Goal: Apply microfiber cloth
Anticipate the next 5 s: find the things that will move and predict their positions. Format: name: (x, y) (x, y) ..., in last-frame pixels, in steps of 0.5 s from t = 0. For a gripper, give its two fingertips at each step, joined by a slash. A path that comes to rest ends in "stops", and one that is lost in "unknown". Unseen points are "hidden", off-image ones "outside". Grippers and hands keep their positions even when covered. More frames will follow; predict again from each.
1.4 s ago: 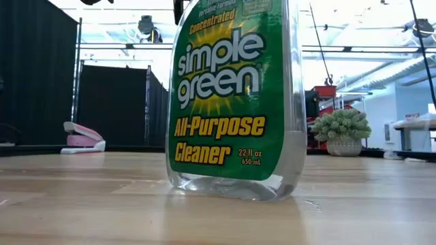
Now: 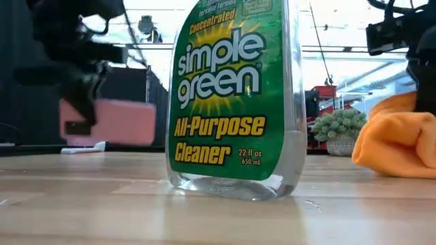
pink smartphone: (107, 122) (107, 141) (99, 151) (93, 159) stops
orange microfiber cloth: (401, 139) (400, 140) (398, 143) (397, 145) stops
left gripper: (93, 125)/(95, 121) (94, 148)/(95, 142) (81, 146)/(94, 140) (72, 134)/(95, 129) (84, 91)/(102, 95) (113, 72)/(118, 76) (149, 68)/(133, 69) (160, 69)/(131, 71) (165, 69)/(132, 72) (169, 63)/(134, 69) (174, 50)/(142, 63)
right gripper: (418, 133)/(424, 135) (416, 133)/(422, 136) (415, 133)/(414, 126) (417, 127)/(410, 114) (416, 101)/(414, 97) (368, 78)/(384, 73) (314, 52)/(347, 59) (317, 49)/(352, 75) (327, 46)/(361, 76) (342, 39)/(372, 70) (338, 59)/(367, 88)

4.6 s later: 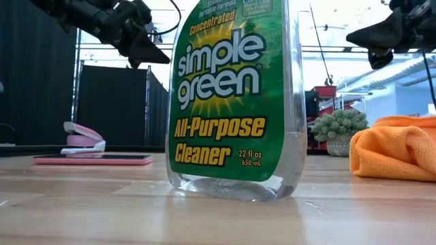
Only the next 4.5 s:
left gripper: (170, 61)/(135, 68) (169, 50)/(138, 64) (145, 49)/(118, 71) (118, 52)/(92, 82) (115, 59)/(90, 85) stops
right gripper: (345, 38)/(375, 69) (338, 59)/(367, 89) stops

